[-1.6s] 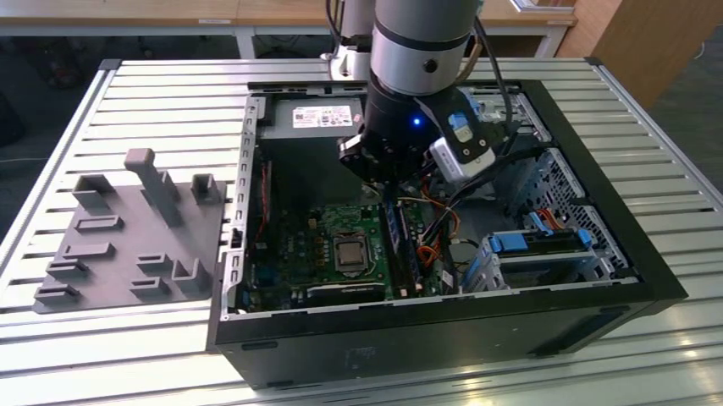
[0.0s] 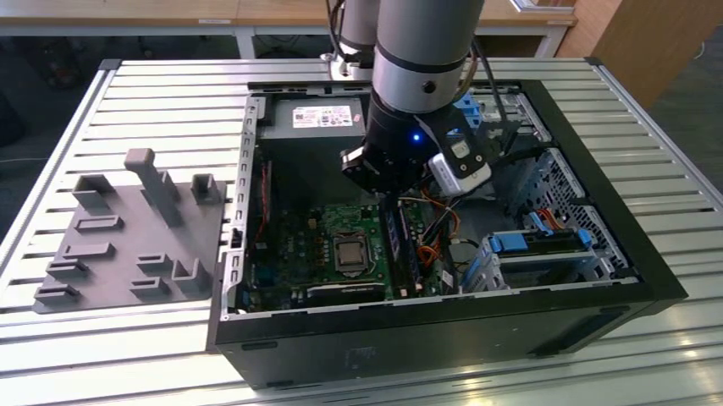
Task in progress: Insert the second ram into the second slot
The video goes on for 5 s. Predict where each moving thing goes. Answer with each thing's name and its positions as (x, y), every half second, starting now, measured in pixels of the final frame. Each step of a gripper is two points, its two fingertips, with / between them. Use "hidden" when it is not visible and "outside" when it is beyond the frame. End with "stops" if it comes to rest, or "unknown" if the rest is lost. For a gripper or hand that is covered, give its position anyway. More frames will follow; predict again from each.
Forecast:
dark RAM stick: (392, 229) (392, 231) (391, 233) (391, 235) (391, 237) (391, 238) (392, 239) (392, 240) (392, 241) stops
gripper: (391, 206)/(389, 206) (392, 210)/(390, 210) (391, 215)/(389, 215) (391, 217)/(389, 217) (391, 218)/(389, 219) (391, 219)/(389, 219) (391, 219)/(389, 219) (392, 220)/(390, 220) (391, 222)/(389, 222) stops

